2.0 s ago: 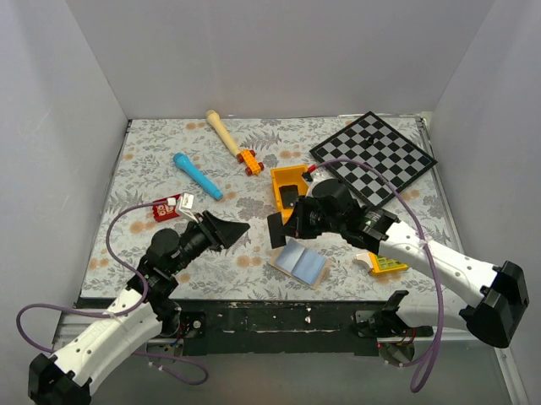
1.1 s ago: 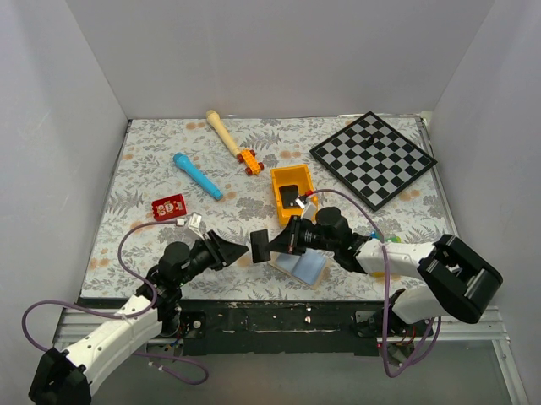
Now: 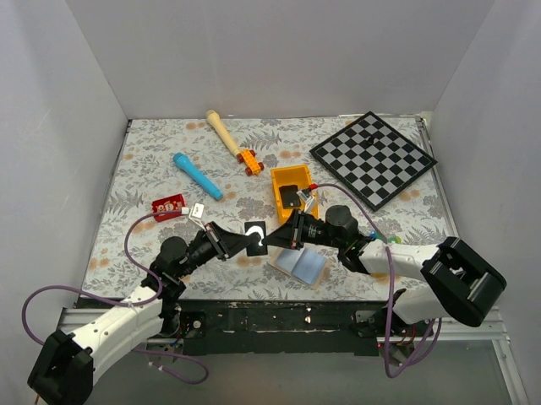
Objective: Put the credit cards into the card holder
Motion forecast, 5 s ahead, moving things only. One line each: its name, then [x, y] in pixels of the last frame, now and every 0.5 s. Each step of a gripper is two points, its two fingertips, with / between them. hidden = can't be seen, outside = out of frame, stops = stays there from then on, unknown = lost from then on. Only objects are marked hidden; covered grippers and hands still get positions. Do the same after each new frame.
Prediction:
black credit card: [256, 239] [258, 238] [260, 243] [264, 247] [270, 248] [276, 247] [276, 240] [276, 231] stops
robot's left gripper: [253, 238]/[254, 237] [257, 237]/[258, 236] [260, 237]/[260, 236] [265, 247]/[265, 246] [276, 261]/[277, 261] [278, 245]/[278, 245] [278, 236]/[278, 235] [278, 228]/[277, 227] stops
robot's right gripper: [262, 240]/[262, 240] [264, 240]/[264, 240] [266, 241]/[266, 241] [284, 252]/[291, 252] [293, 257]/[301, 257] [292, 249]/[300, 250] [288, 236]/[297, 236] [289, 234]/[297, 235] [288, 231]/[297, 231] stops

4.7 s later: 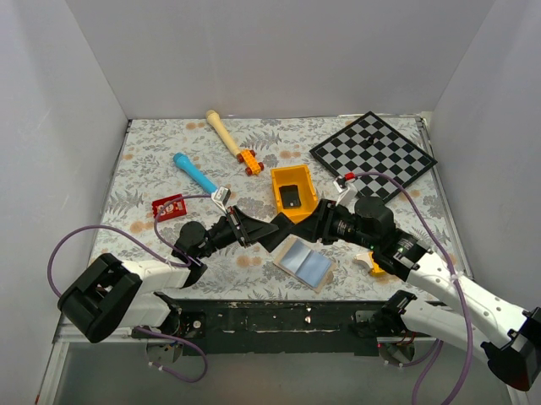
robot's right gripper: [290, 229]/[298, 229] [285, 227]/[291, 227] [284, 225]/[287, 225] [285, 226]/[287, 226] [286, 227]/[289, 227] [287, 229]/[290, 229] stops

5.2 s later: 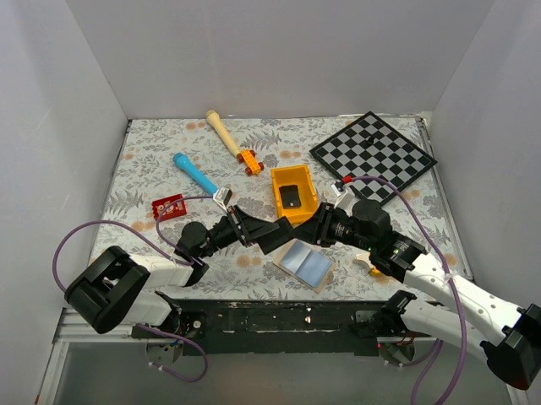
black credit card: [276, 235] [274, 232] [272, 230] [279, 237] [283, 241] [279, 232] [274, 220] [276, 219] [279, 221] [280, 225] [282, 230]
robot's left gripper: [279, 225]/[279, 225] [277, 222]/[277, 221] [275, 220]/[275, 219] [283, 235]/[283, 233] [283, 245]/[281, 245] [281, 244]/[281, 244] [273, 222]/[273, 222] [274, 220]/[274, 220] [280, 226]/[280, 225] stops
robot's right gripper: [289, 232]/[294, 232] [288, 231]/[293, 231] [282, 227]/[282, 227] [290, 233]/[290, 233] [293, 234]/[293, 234] [291, 233]/[294, 232] [292, 216]/[296, 216] [288, 212]/[291, 212] [281, 215]/[281, 215] [282, 220]/[282, 220] [285, 224]/[285, 224]

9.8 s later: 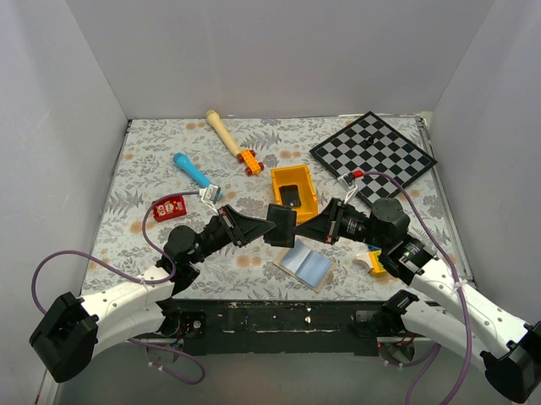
black credit card: [283, 229] [285, 229] [286, 230] [289, 230] [292, 231] [295, 231] [316, 233] [341, 235] [348, 236] stops
black credit card with chip: [278, 224] [278, 224] [278, 224] [277, 224] [277, 223] [276, 223] [282, 212] [290, 199] [291, 196] [288, 195] [286, 195]
robot's left gripper: [275, 223]/[275, 223] [275, 223]/[275, 223] [275, 223]/[275, 223] [276, 223]/[276, 223] [276, 223]/[276, 223] [274, 222]/[274, 222] [279, 212]/[280, 212] [291, 190]/[292, 190] [290, 191]/[291, 191] [288, 185]/[289, 185] [283, 184]/[292, 183]
robot's right gripper: [293, 228]/[293, 228] [295, 229]/[295, 229] [295, 229]/[295, 229] [294, 230]/[295, 230] [293, 230]/[293, 230] [300, 231]/[300, 231] [320, 230]/[320, 230] [348, 237]/[348, 237] [353, 239]/[353, 239] stops

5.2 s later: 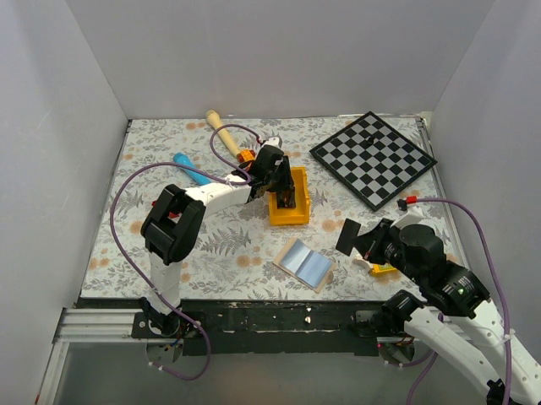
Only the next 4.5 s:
black credit card: [347, 237] [347, 237] [349, 237] [345, 238] [338, 238] [332, 244] [324, 257] [332, 257] stops
black credit card with chip: [286, 195] [285, 195] [284, 194] [270, 212] [248, 247] [236, 267] [236, 267] [236, 267] hidden hidden
beige card holder with blue sleeves: [305, 264] [305, 264] [305, 264] [305, 264] [305, 264] [305, 264] [305, 264] [305, 264] [309, 269] [314, 274]
robot's left gripper: [282, 183]/[291, 182] [286, 185]/[291, 185] [288, 188]/[289, 188] [250, 185]/[251, 185] [232, 227]/[238, 226] [238, 231]/[250, 230] [265, 241]/[279, 243] [274, 247]/[275, 247] [281, 261]/[283, 261] [289, 279]/[291, 280]
robot's right gripper: [352, 239]/[352, 239] [351, 239]/[351, 239] [353, 239]/[353, 239] [351, 239]/[351, 239] [339, 236]/[339, 236] [335, 245]/[335, 245] [328, 258]/[328, 258] [335, 258]/[335, 258] stops

